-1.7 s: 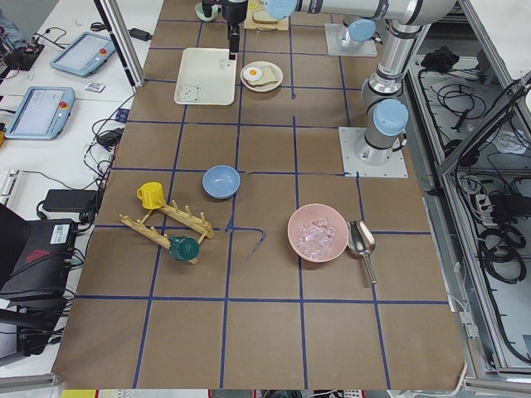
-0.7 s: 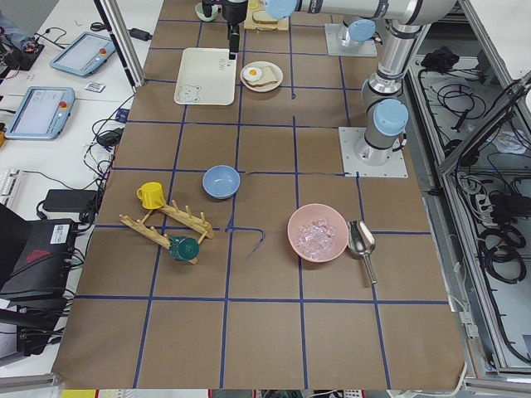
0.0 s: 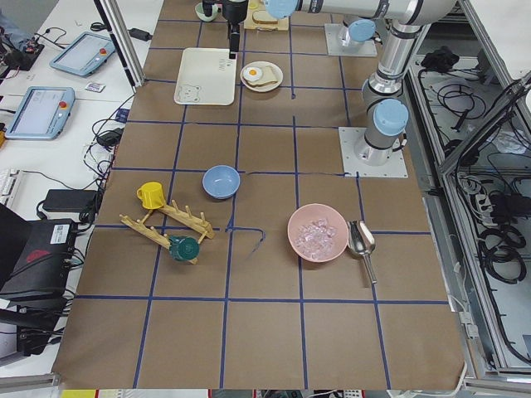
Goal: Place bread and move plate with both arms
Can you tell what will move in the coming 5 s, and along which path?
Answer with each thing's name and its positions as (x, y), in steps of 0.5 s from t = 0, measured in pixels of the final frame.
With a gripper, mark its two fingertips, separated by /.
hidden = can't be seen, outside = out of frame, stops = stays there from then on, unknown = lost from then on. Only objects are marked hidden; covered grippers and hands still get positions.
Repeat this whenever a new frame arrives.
robot's right gripper: outside outside outside outside outside outside outside (252, 6)/outside (252, 13)/(258, 5) (253, 16)/(257, 9) (254, 15)/(257, 10)

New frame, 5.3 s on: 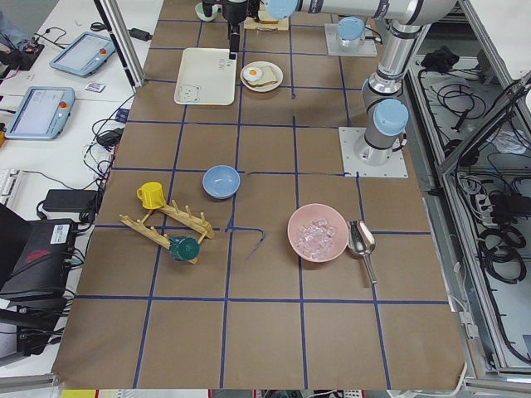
bread slice with brown crust: (265, 16) (263, 16) (260, 14) (256, 13) (255, 18) (258, 34) (262, 50) (264, 59) (263, 66) (256, 74) (256, 74)
robot's right gripper: (255, 14)/(255, 13) (254, 11)/(254, 11) (251, 0)/(251, 0) outside outside (248, 19)/(248, 19) (255, 37)/(255, 37) (256, 49)/(257, 48) (252, 56)/(252, 55) (248, 63)/(250, 60) (245, 61)/(250, 51)

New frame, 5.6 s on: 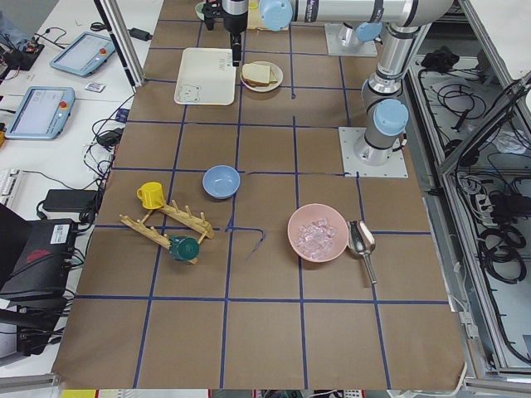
bread slice with brown crust: (256, 74) (256, 74) (256, 74) (256, 74) (256, 74) (255, 73) (252, 72) (248, 71) (235, 67) (222, 62) (209, 58)
round cream plate: (261, 76) (261, 76) (261, 76) (261, 76) (261, 76) (260, 75) (256, 74) (252, 72) (239, 68) (226, 63) (213, 59)
robot's left gripper: (236, 66)/(234, 48) (244, 70)/(241, 52) (256, 85)/(253, 70) (266, 94)/(262, 81) (269, 96)/(264, 84) (268, 94)/(265, 85) (267, 90)/(266, 88) (261, 84)/(261, 83) (255, 79)/(255, 78) (241, 72)/(241, 71) (219, 69)/(218, 69)
robot's right gripper: (236, 18)/(241, 6) outside outside outside stops

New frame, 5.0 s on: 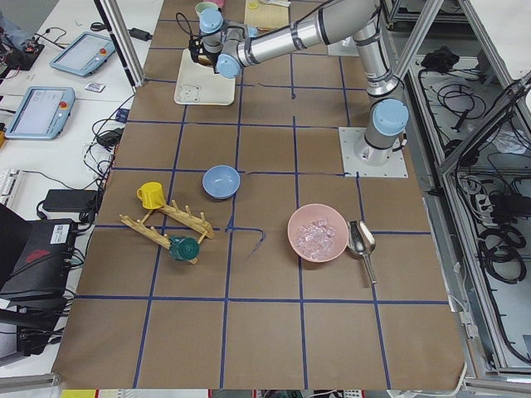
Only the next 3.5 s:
bread slice with brown crust: (209, 58) (206, 62) (202, 65) stops
round cream plate: (213, 59) (210, 63) (207, 66) stops
robot's left gripper: (218, 69)/(218, 69) (209, 77)/(209, 76) (209, 81)/(209, 79) (208, 79)/(206, 65) (222, 69)/(223, 56) (248, 58)/(249, 44) (238, 56)/(239, 41) (235, 55)/(235, 39)

